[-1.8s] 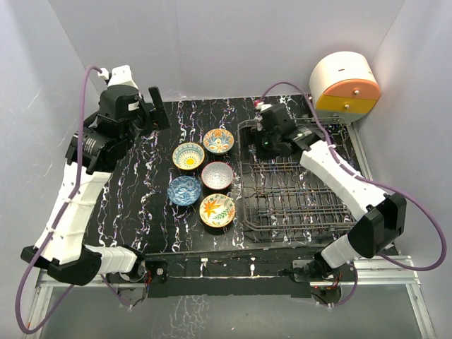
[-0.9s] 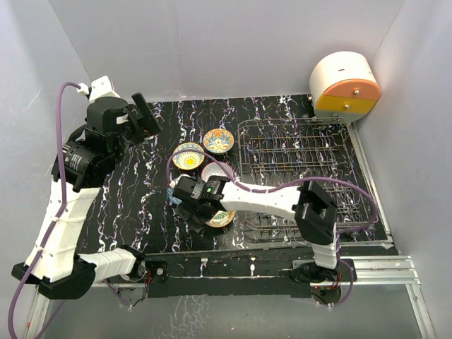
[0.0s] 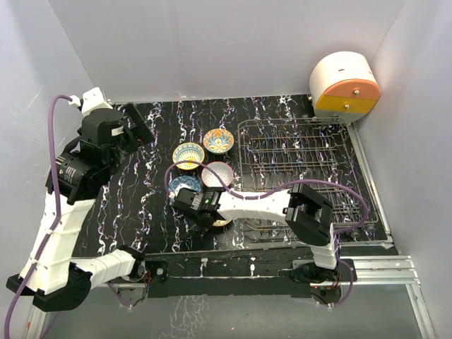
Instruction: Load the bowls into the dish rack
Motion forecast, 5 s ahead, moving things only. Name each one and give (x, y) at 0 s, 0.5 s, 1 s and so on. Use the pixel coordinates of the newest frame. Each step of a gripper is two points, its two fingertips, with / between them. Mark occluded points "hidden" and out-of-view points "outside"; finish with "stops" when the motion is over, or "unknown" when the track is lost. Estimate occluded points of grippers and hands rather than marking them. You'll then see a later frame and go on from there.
cream bowl with orange flower: (217, 210) hidden (191, 194) (239, 123) (256, 134) (257, 146) (258, 153) (264, 155) (268, 158) stops
robot's left gripper: (118, 141)/(147, 127) (120, 144)/(148, 130) (118, 144)/(147, 129) (124, 136)/(153, 123) (121, 133)/(151, 121) (120, 133)/(150, 121) (122, 133)/(152, 120) (124, 132)/(153, 120) (125, 130)/(154, 117) stops
robot's right gripper: (207, 222)/(211, 216) (211, 220)/(213, 218) (185, 213)/(186, 211) (235, 120)/(236, 120) (253, 128)/(254, 129) (257, 136)/(257, 137) (257, 143)/(257, 144) (263, 144)/(264, 148) (274, 146)/(277, 154) (278, 149)/(288, 159) (279, 134)/(298, 141)

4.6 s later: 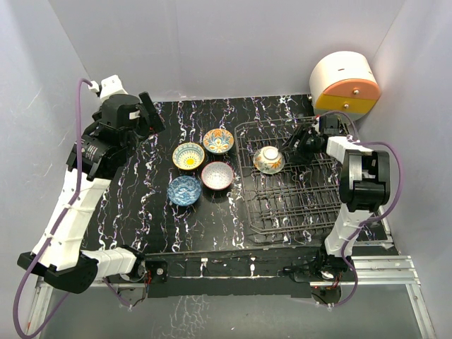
blue patterned bowl with dotted white outside: (184, 191) (184, 191) (184, 191) (184, 191) (185, 190) (184, 192) (208, 164) (264, 125) (291, 134) (290, 146) (291, 149)
robot's left gripper: (127, 129)/(157, 117) (126, 129)/(156, 118) (99, 126)/(128, 108) (77, 137)/(104, 115) (78, 136)/(107, 115) (75, 138)/(104, 116) (75, 135)/(103, 114) (82, 128)/(111, 108) (85, 119)/(116, 100) (91, 118)/(121, 100) (98, 115)/(128, 99)
robot's right gripper: (280, 150)/(291, 159) (255, 133)/(275, 135) (191, 187)/(207, 175) (175, 210)/(187, 195) (180, 212)/(188, 199) (178, 203)/(179, 201) (182, 170)/(183, 169) (263, 126)/(264, 127) (293, 123)/(293, 124) (292, 134)/(292, 135) (292, 137)/(292, 138)

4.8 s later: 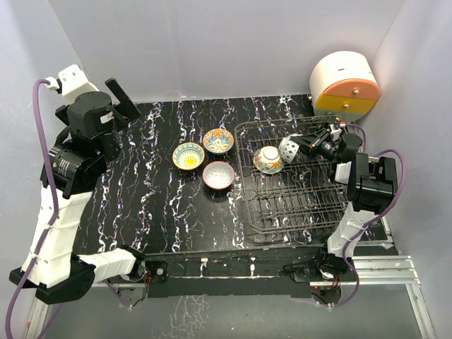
blue patterned bowl with dotted white outside: (290, 149) (292, 148) (295, 148) (295, 144) (294, 142) (293, 141) (294, 142) (296, 144) (299, 148) (302, 152) (310, 155)
robot's left gripper: (95, 116)/(125, 99) (98, 115)/(129, 98) (102, 113)/(132, 97) (103, 112)/(134, 96) (106, 110)/(136, 94) (107, 110)/(137, 94) (107, 110)/(137, 94) (110, 112)/(140, 97) (106, 116)/(136, 100) stops
robot's right gripper: (292, 138)/(291, 139) (295, 139)/(295, 140) (299, 138)/(299, 139) (303, 128)/(302, 129) (299, 125)/(298, 126) (298, 131)/(297, 133) (304, 136)/(303, 140) (305, 138)/(305, 145) (306, 146)/(309, 158) (306, 150)/(314, 170) (318, 147)/(329, 167)

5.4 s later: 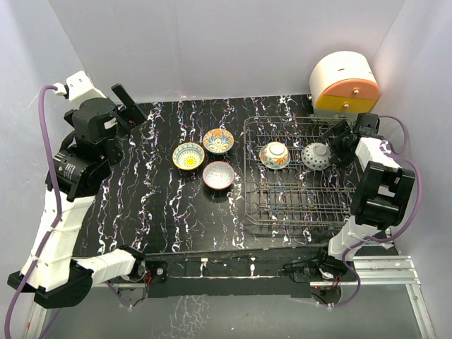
blue patterned bowl with dotted white outside: (316, 157) (316, 157) (316, 157) (316, 157) (316, 157) (315, 155) (314, 153) (313, 152) (307, 144) (304, 141) (300, 144)
robot's left gripper: (104, 119)/(133, 103) (106, 122)/(135, 106) (115, 122)/(145, 109) (135, 131)/(165, 123) (145, 140)/(174, 134) stops
robot's right gripper: (318, 142)/(331, 160) (312, 142)/(325, 159) (309, 129)/(323, 145) (287, 116)/(311, 121) (313, 137)/(337, 145) (308, 150)/(329, 156) (313, 146)/(325, 150) (313, 146)/(324, 150) (306, 138)/(317, 142) (302, 133)/(313, 137) (298, 137)/(309, 141)

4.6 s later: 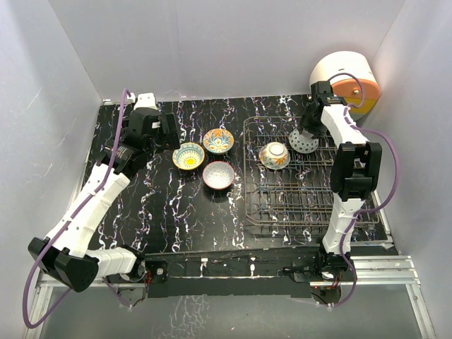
grey bowl with red rim: (218, 175) (218, 175) (218, 175) (218, 175) (218, 175) (213, 180) (211, 183) (209, 184) (201, 178) stops
robot's left gripper: (145, 141)/(174, 138) (145, 141)/(174, 138) (144, 138)/(174, 135) (127, 124)/(157, 114) (80, 133)/(110, 112) (81, 137)/(111, 116) (85, 137)/(115, 117) stops
robot's right gripper: (302, 133)/(313, 137) (298, 137)/(309, 141) (293, 130)/(310, 136) (214, 144)/(231, 142) (199, 180)/(212, 175) (207, 189)/(217, 184) (209, 193)/(221, 185) (200, 183)/(215, 173) (192, 185)/(207, 175) (188, 187)/(202, 177) (191, 196)/(200, 187)

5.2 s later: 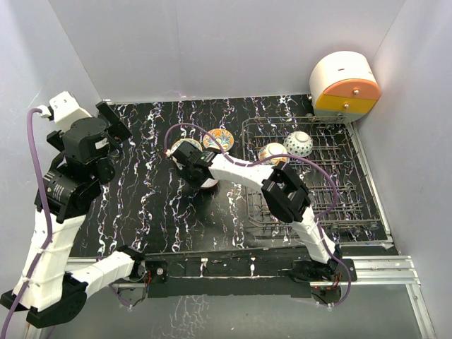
grey bowl with red rim: (203, 174) (203, 181) (266, 142) (307, 139) (322, 139) (326, 134) (328, 131) (327, 130) (326, 135) (327, 137) (334, 141)
robot's left gripper: (85, 138)/(115, 119) (87, 137)/(118, 118) (99, 133)/(130, 118) (111, 130)/(143, 118) (120, 124)/(151, 115) (123, 123)/(155, 114) (125, 122)/(157, 113) (126, 122)/(157, 113) (131, 122)/(162, 114) stops
robot's right gripper: (195, 187)/(197, 185) (193, 189)/(194, 188) (256, 127)/(257, 127) (307, 131)/(307, 132) (328, 127)/(328, 128) (330, 126)/(330, 127) (331, 125)/(331, 126) (331, 121)/(330, 122) (331, 125)/(331, 126) (330, 128)/(330, 130) (335, 134)/(334, 137)

